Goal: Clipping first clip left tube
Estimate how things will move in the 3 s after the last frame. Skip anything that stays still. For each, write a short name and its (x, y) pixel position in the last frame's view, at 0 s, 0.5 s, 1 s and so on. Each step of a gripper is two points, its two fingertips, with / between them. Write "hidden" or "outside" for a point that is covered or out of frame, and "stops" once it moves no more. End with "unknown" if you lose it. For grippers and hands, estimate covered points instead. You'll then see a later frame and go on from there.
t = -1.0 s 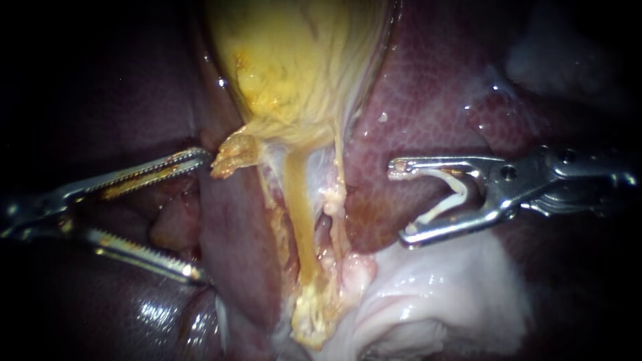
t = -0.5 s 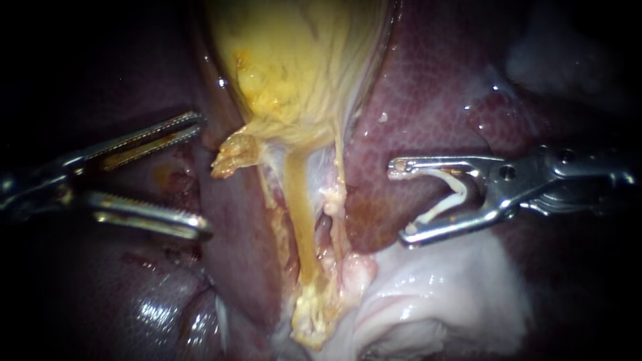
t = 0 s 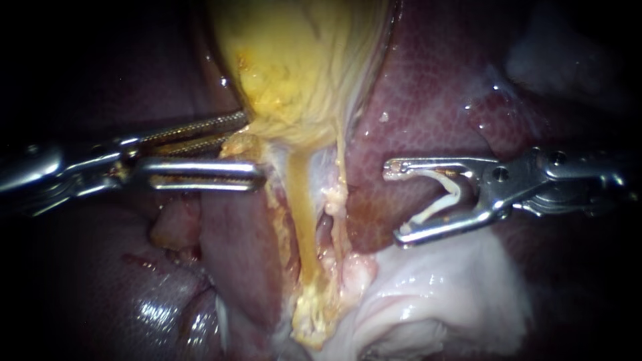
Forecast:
white surgical clip: (434, 199) (416, 211) (380, 230) (332, 253) (308, 279) (299, 295) (296, 290)
yellow gallbladder: (297, 70) (290, 65) (285, 64) (282, 66) (283, 66) (288, 67) (290, 67)
left gripper: (247, 119)/(264, 179) (234, 126)/(239, 147) (225, 132)/(225, 138) (217, 139)/(218, 145) (219, 137)/(220, 143) (232, 135)/(233, 141) (240, 139)/(241, 145)
right gripper: (385, 169)/(396, 240) (369, 182)/(380, 252) (340, 202)/(345, 268) (304, 227)/(299, 288) (277, 257)/(281, 315) (259, 288)/(273, 323) (256, 298)/(264, 309)

